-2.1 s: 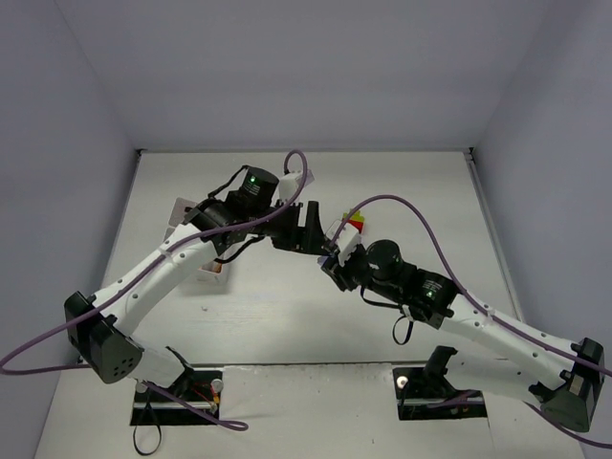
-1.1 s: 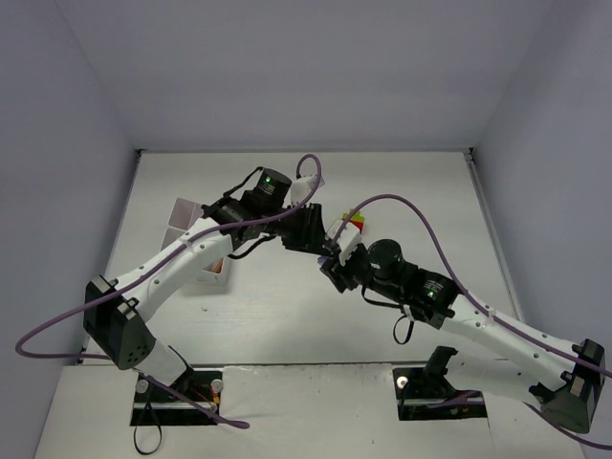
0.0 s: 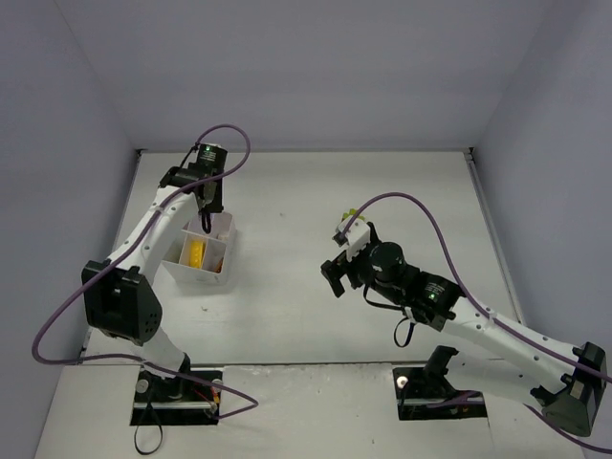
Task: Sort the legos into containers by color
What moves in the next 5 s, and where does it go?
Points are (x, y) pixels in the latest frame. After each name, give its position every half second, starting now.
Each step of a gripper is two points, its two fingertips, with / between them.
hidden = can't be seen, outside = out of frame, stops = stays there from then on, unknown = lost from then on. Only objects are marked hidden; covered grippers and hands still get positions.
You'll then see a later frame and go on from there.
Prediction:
orange-brown lego brick: hidden hidden (344, 236) (344, 236) (344, 236) (344, 236) (311, 232) (296, 231) (298, 237) (297, 240) (261, 247)
light purple lego brick: hidden hidden (353, 241) (353, 241) hidden (353, 241) (319, 236) (305, 236) (310, 240) (309, 244) (314, 243)
robot's left gripper: (200, 209)/(210, 209) (195, 212)/(207, 213) (194, 212)/(211, 213) (212, 219)/(231, 218) (224, 245)/(242, 244) (226, 250)/(243, 248) (242, 244)/(259, 241) (274, 234)/(290, 229) (286, 232)/(300, 230) (296, 232)/(300, 232) (251, 234)/(256, 235)
robot's right gripper: (323, 270)/(350, 245) (328, 270)/(355, 246) (334, 264)/(361, 243) (358, 237)/(379, 226) (348, 240)/(363, 230) (348, 241)/(356, 235) (317, 235)/(324, 227) (299, 238)/(305, 228) (304, 244)/(310, 233) (304, 247)/(310, 236) (312, 245)/(318, 234)

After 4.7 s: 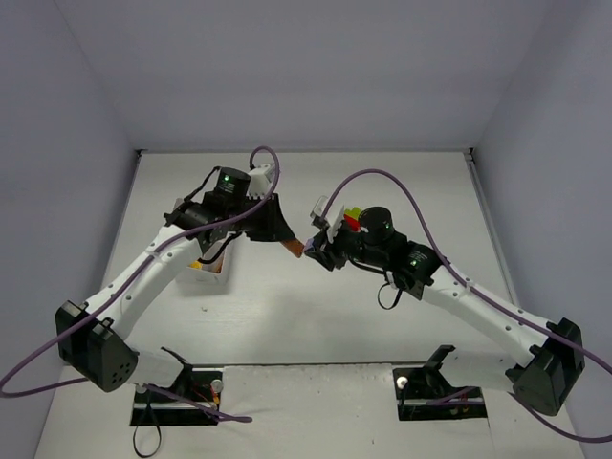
orange-brown lego brick: (294, 246) (245, 247) (216, 247) (213, 248) (215, 256) (217, 261) stops
robot's left gripper: (287, 234)/(291, 235) (229, 235)/(234, 235) (211, 236)/(216, 237) (207, 236)/(212, 237) (207, 239)/(213, 240) (207, 244)/(219, 246) (211, 236)/(236, 237) (282, 229)/(300, 224) (313, 243)/(329, 238) (321, 243)/(326, 242) (280, 232)/(287, 232)
robot's right gripper: (306, 250)/(312, 239) (313, 244)/(320, 234) (314, 246)/(321, 235) (315, 248)/(322, 238) (318, 250)/(324, 240) (318, 251)/(325, 241) (317, 252)/(323, 242) (312, 244)/(318, 233) (311, 244)/(317, 232) (312, 246)/(318, 235) (309, 250)/(329, 220)

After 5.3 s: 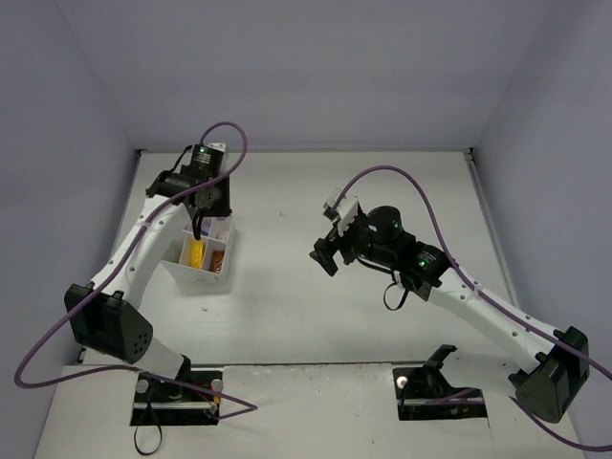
red lego brick: hidden hidden hidden hidden hidden (351, 224) (351, 224) (351, 224) (350, 230) (344, 236) (322, 229)
long lime green lego brick: hidden hidden hidden hidden hidden hidden (355, 218) (355, 218) (352, 222) (344, 228) (321, 222)
robot's left gripper: (218, 212)/(227, 212) (199, 213)/(207, 213) (197, 213)/(205, 214) (197, 213)/(205, 214) (194, 216)/(209, 217) (197, 205)/(214, 206) (214, 213)/(232, 213) (223, 231)/(241, 231) (227, 233)/(245, 234) (247, 241)/(263, 241) (287, 233)/(304, 232)
robot's right gripper: (310, 253)/(332, 225) (314, 254)/(336, 227) (316, 256)/(340, 229) (317, 256)/(340, 229) (318, 256)/(341, 230) (343, 231)/(367, 226) (340, 200)/(368, 208) (349, 205)/(369, 213) (352, 214)/(361, 217) (338, 218)/(348, 220) (313, 205)/(322, 206)

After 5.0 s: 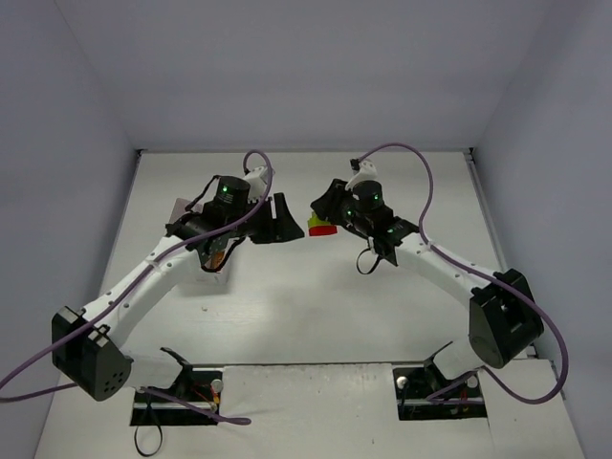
red lego brick: (322, 229) (320, 228) (319, 227) (319, 229) (305, 239) (296, 248) (297, 242) (302, 230) (302, 226) stops
long lime green lego brick: (321, 222) (319, 220) (318, 219) (318, 222) (305, 230) (296, 239) (295, 234) (300, 221) (301, 216) stops
small lime green lego brick: (317, 215) (315, 213) hidden hidden (302, 228) (298, 234) hidden hidden hidden hidden hidden
robot's left gripper: (285, 234)/(302, 233) (300, 235)/(319, 235) (303, 224)/(321, 224) (310, 224)/(320, 224) (295, 230)/(305, 231) (286, 243)/(295, 244) (287, 237)/(297, 235) (293, 226)/(301, 223) (294, 224)/(302, 220) stops
robot's right gripper: (314, 204)/(323, 205) (310, 202)/(319, 203) (308, 201)/(317, 202) (309, 202)/(318, 203) (313, 207)/(332, 207) (318, 221)/(340, 216) (302, 244)/(330, 231) (298, 239)/(324, 226) (295, 237)/(321, 223) (291, 233)/(315, 218) (295, 231)/(311, 221)

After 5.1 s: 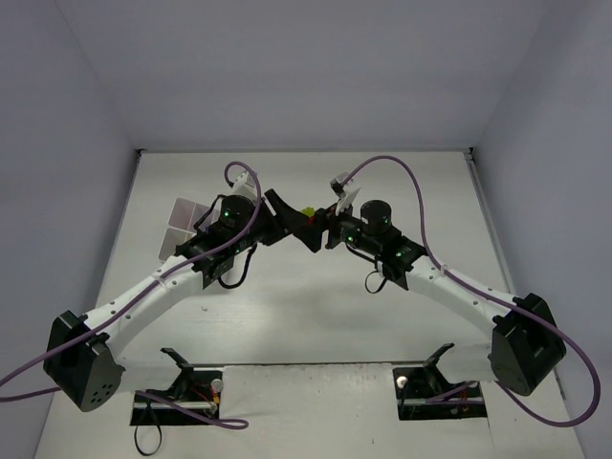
red lego brick: (305, 224) (305, 226) (306, 228) (310, 235) (317, 248) (317, 250) (317, 251) (318, 252) (318, 252) (317, 249) (313, 241)
long lime green lego brick: (303, 215) (303, 217) (305, 219) (297, 216) (256, 201) (201, 215) (175, 238) (172, 242) (174, 248) (177, 256) (177, 256)
robot's left gripper: (293, 224)/(306, 217) (290, 224)/(304, 216) (294, 223)/(301, 218) (285, 218)/(292, 213) (250, 201)/(259, 196) (191, 219)/(202, 214) (171, 241)/(180, 232) (162, 246)/(170, 237) (162, 247)/(171, 235) (169, 242)/(182, 224) (251, 228)/(269, 215)
robot's right gripper: (295, 231)/(311, 221) (296, 234)/(312, 222) (297, 235)/(313, 223) (304, 247)/(319, 234) (310, 256)/(326, 243) (310, 257)/(326, 244) (311, 258)/(326, 246) (312, 260)/(328, 248) (312, 260)/(328, 248) (312, 261)/(328, 248) (306, 252)/(320, 236)

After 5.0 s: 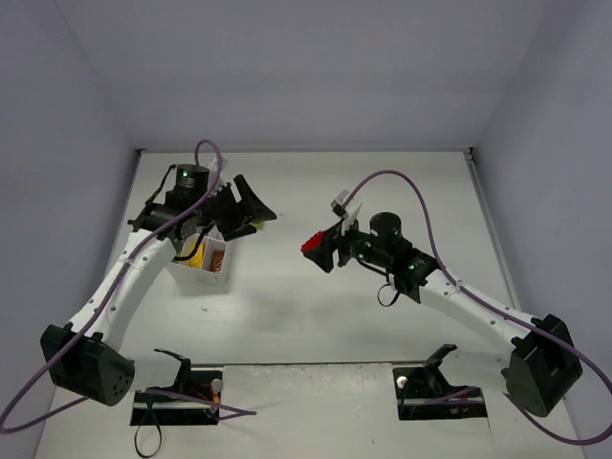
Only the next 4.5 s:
red lego brick: (313, 241) (312, 241) (313, 240) (311, 239) (270, 228) (204, 213) (183, 214) (184, 219) stops
robot's left gripper: (256, 229)/(274, 216) (305, 246)/(324, 240) (305, 246)/(323, 241) (309, 245)/(317, 243) (259, 227)/(266, 220) (202, 213)/(207, 203) (180, 221)/(185, 211) (180, 224)/(185, 213) (177, 224)/(184, 208) (215, 182)/(233, 173)
robot's right gripper: (306, 251)/(320, 235) (305, 251)/(319, 234) (305, 249)/(319, 234) (305, 249)/(321, 232) (312, 242)/(339, 224) (318, 247)/(345, 229) (322, 248)/(349, 231) stops

